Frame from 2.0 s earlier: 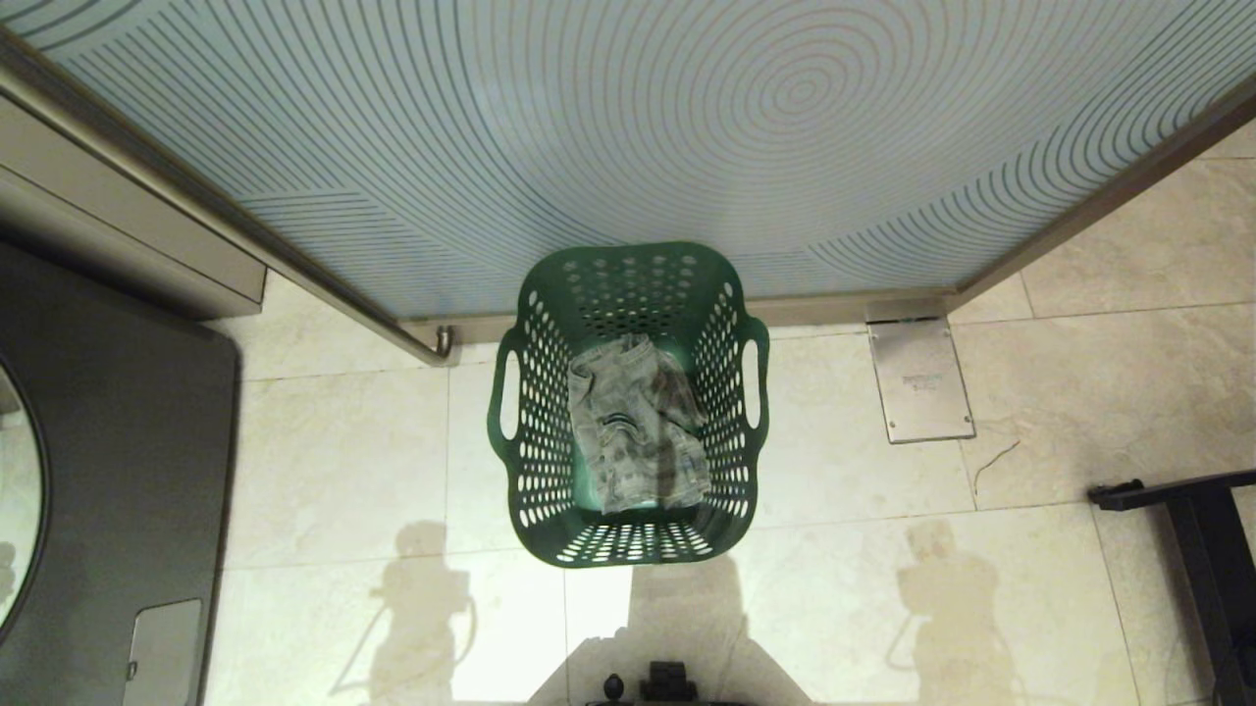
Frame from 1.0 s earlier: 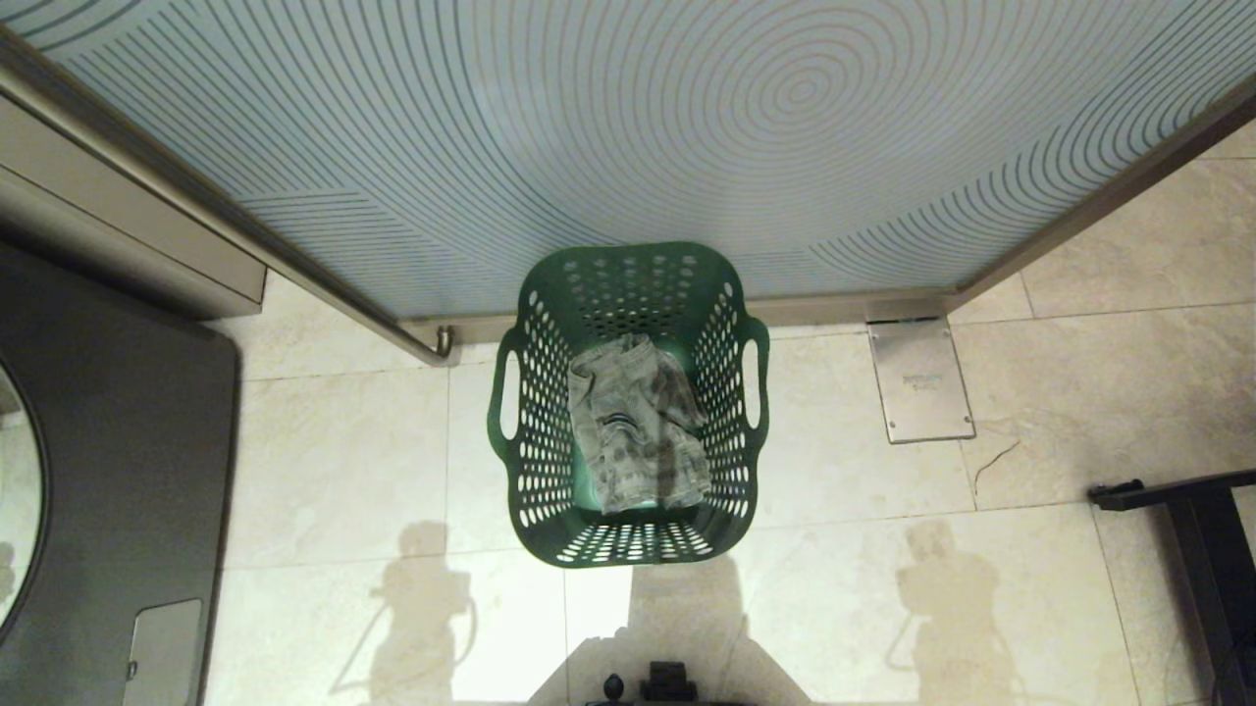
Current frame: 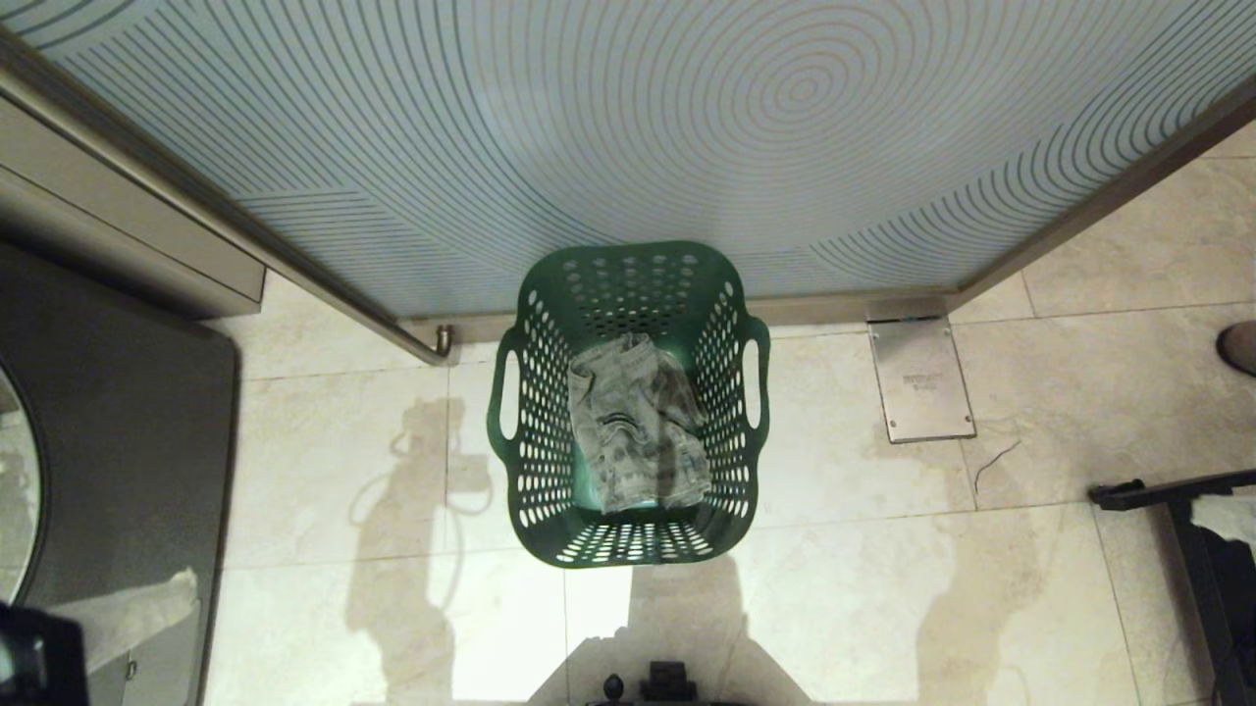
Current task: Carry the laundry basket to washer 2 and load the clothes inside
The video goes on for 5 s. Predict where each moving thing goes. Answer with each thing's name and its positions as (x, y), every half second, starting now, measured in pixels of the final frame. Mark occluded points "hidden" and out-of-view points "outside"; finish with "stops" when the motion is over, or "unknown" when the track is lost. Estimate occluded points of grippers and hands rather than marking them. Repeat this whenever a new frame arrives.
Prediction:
robot's left gripper: (151, 601) (351, 421) (391, 441) (442, 448) (470, 463) (495, 463) (514, 444) (514, 435) (525, 427) (531, 415) (524, 410)
robot's right gripper: (1251, 510) (975, 406) (904, 419) (871, 396) (858, 313) (828, 298) (795, 302) (765, 318) (749, 337) (734, 332) (714, 334)

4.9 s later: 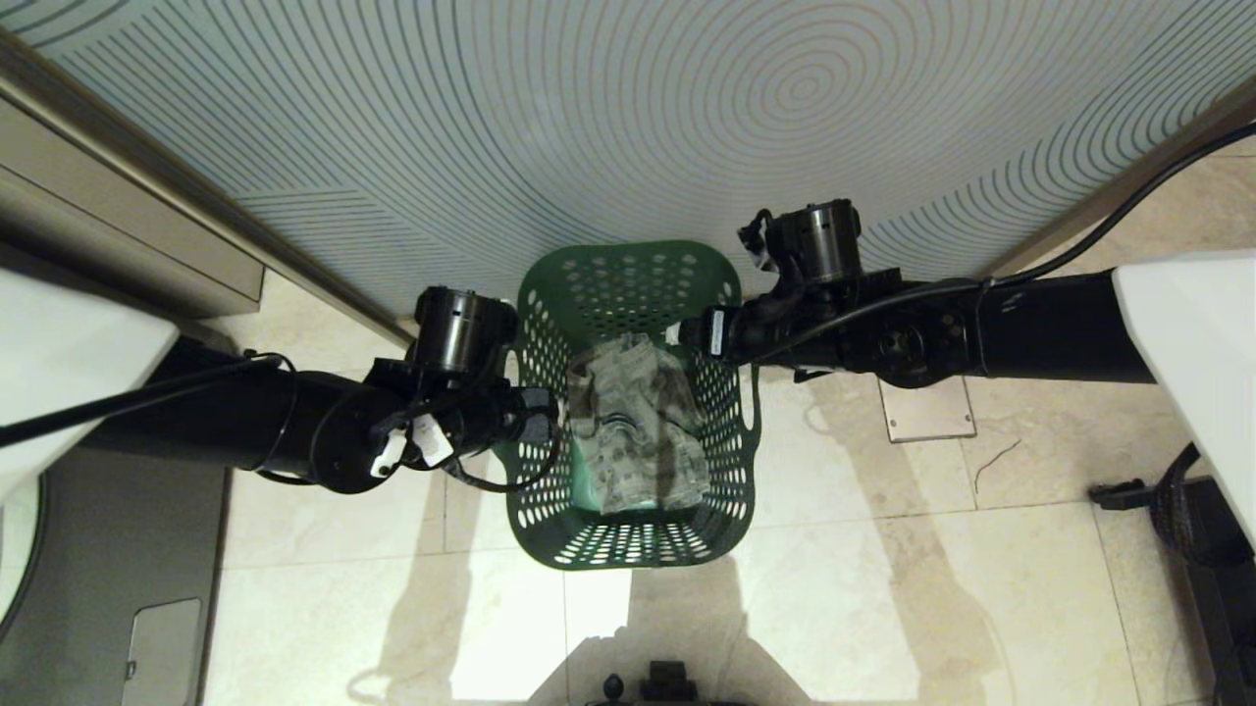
green laundry basket: (630, 406) (628, 406) (628, 408) (625, 417) (623, 427) (634, 437) (650, 446) (652, 464) (653, 482) stops
grey patterned clothes: (636, 426) (634, 426) (634, 426) (632, 432) (631, 438) (639, 448) (655, 461) (654, 475) (653, 488) stops
robot's left gripper: (525, 411) (523, 409) (526, 414) (548, 409) (564, 445) (573, 468) (577, 470) (568, 474) (548, 490) (545, 495) (549, 502)
robot's right gripper: (720, 333) (705, 348) (706, 366) (713, 380) (717, 386) (719, 386) (724, 371) (723, 365) (741, 415) (758, 431) (756, 435)

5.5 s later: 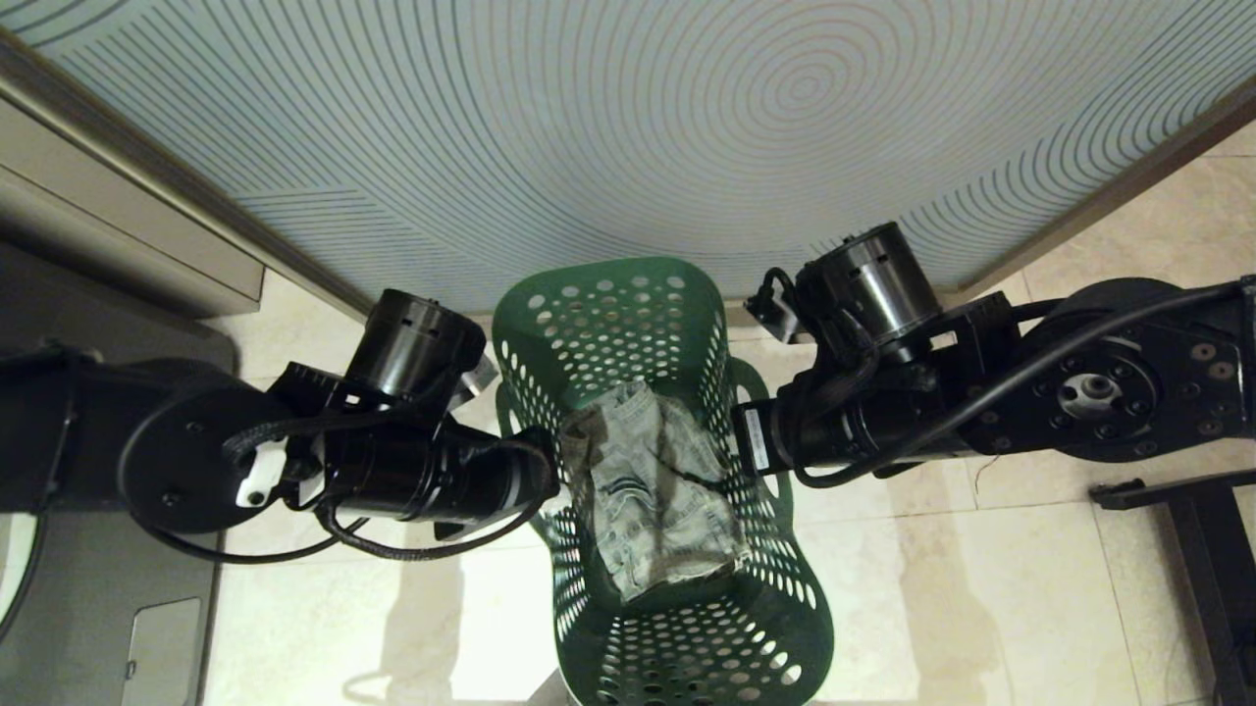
green laundry basket: (657, 492) (660, 502) (661, 508) (668, 521) (675, 535) (685, 547) (694, 554) (700, 568) (703, 584) (705, 590) (709, 593)
grey patterned clothes: (652, 492) (650, 506) (652, 514) (656, 535) (663, 556) (671, 575) (677, 588) (681, 610) (679, 630) stops
robot's left gripper: (554, 501) (555, 505) (558, 507) (563, 511) (564, 512) (573, 519) (590, 529) stops
robot's right gripper: (752, 440) (751, 442) (752, 443) (753, 443) (755, 447) (755, 447) (759, 443) (767, 449) (771, 450) (781, 464) (786, 462)

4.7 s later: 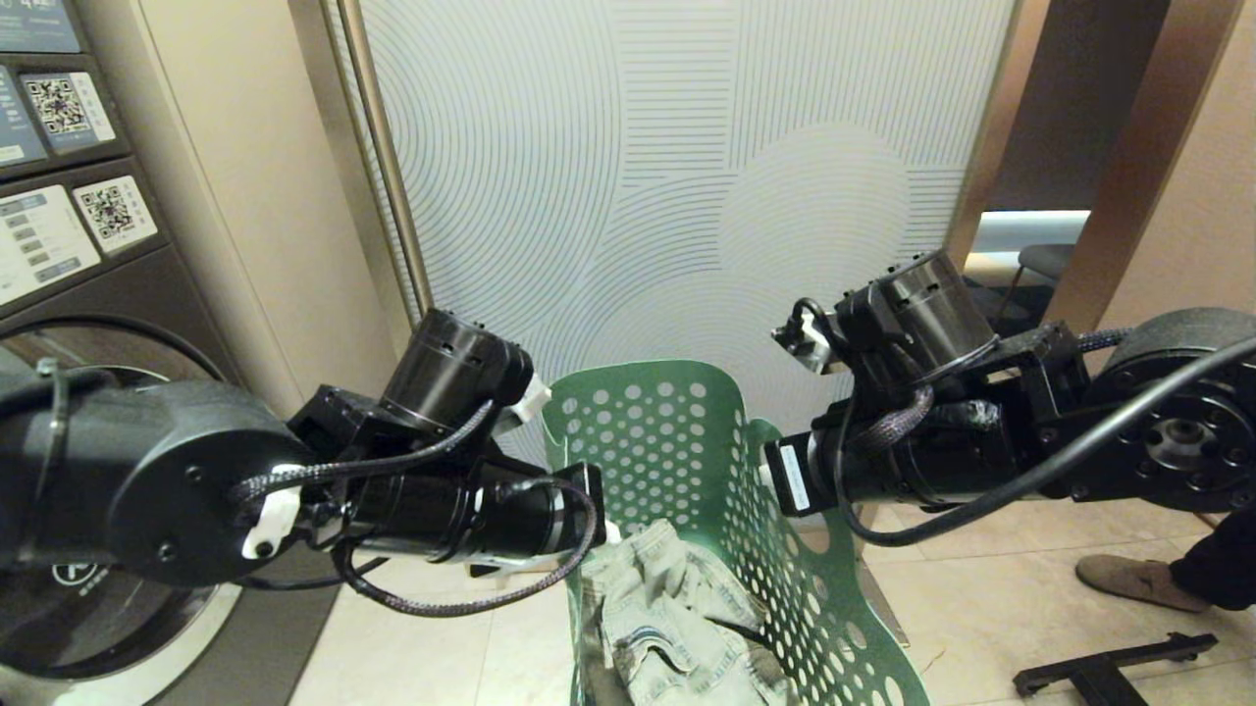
green laundry basket: (706, 594) (712, 592) (703, 594) (708, 595) (706, 598) (702, 600) (701, 600) (715, 601) (758, 605) (802, 609) (848, 614)
grey patterned clothes: (679, 639) (683, 638) (673, 639) (676, 640) (672, 642) (668, 643) (667, 643) (682, 644) (726, 648) (772, 652) (824, 659)
robot's left gripper: (597, 536) (597, 537) (595, 539) (596, 540) (592, 550) (589, 550) (589, 549) (590, 550) (641, 510) (724, 546) (805, 563)
robot's right gripper: (787, 467) (787, 462) (787, 464) (789, 465) (791, 471) (794, 472) (798, 478) (805, 476) (856, 467) (927, 495) (970, 505)

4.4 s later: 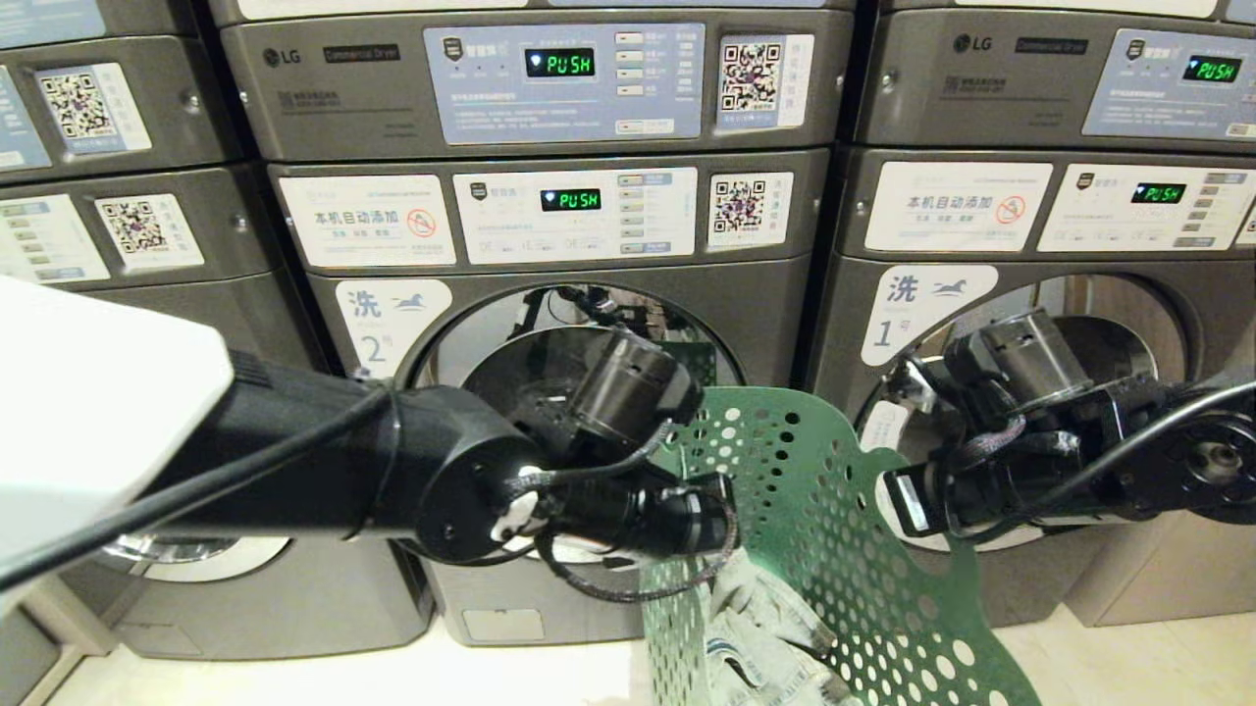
green laundry basket: (793, 608) (839, 613) (885, 618) (881, 621) (877, 624) (878, 624) (879, 624) (883, 620) (880, 604) (878, 594) (879, 584)
grey patterned clothes: (761, 651) (813, 658) (866, 665) (862, 664) (860, 663) (861, 663) (861, 663) (856, 659) (851, 650) (848, 646) (848, 638)
robot's left gripper: (709, 541) (791, 561) (831, 594) (824, 621) (824, 621) (825, 620) (825, 620) (832, 626) (843, 635) (847, 639) (859, 635)
robot's right gripper: (913, 491) (969, 509) (964, 511) (956, 525) (954, 525) (955, 522) (957, 524) (962, 526) (953, 518) (952, 520) (956, 508)

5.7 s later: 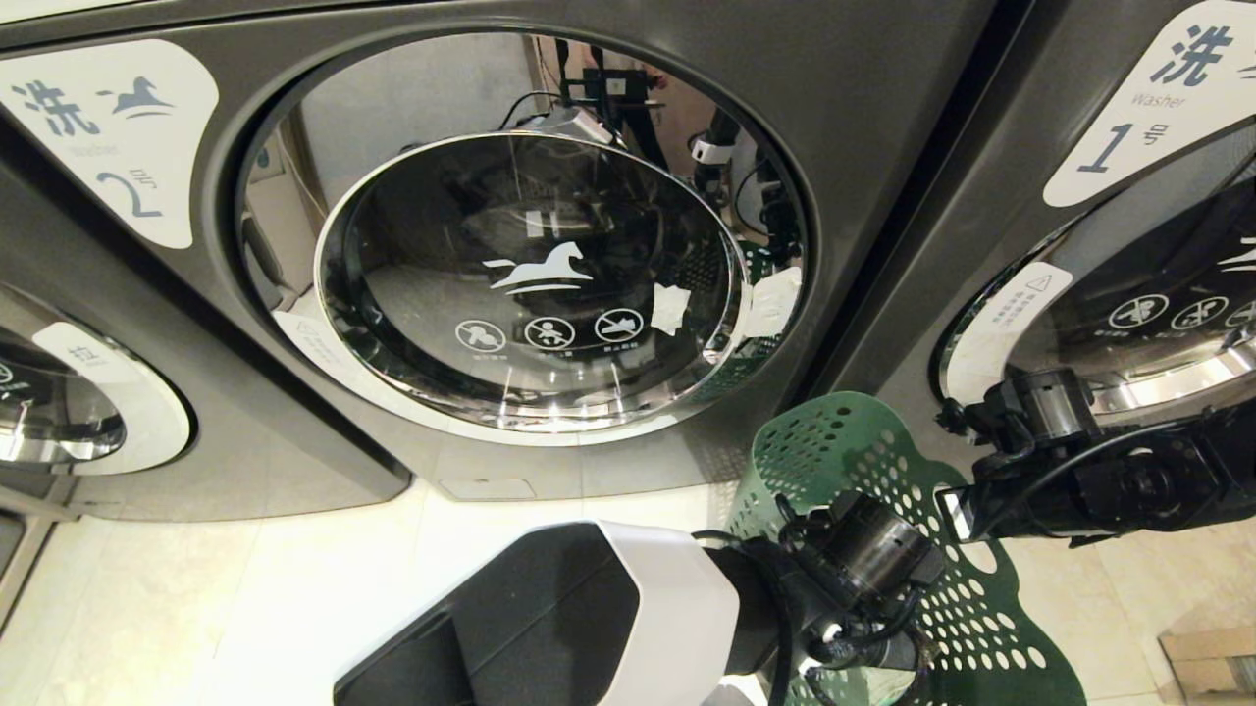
green laundry basket: (887, 584) (889, 594) (887, 591) (883, 590) (879, 593) (877, 604) (871, 612) stops
robot's left gripper: (873, 659) (878, 675) (867, 667) (869, 668) (866, 676) (867, 672) (863, 672) (872, 684) (853, 683) (856, 651) (843, 625)
robot's right gripper: (969, 511) (976, 526) (983, 527) (983, 530) (979, 527) (980, 530) (981, 530) (988, 532) (1002, 548) (1008, 549) (1016, 556)

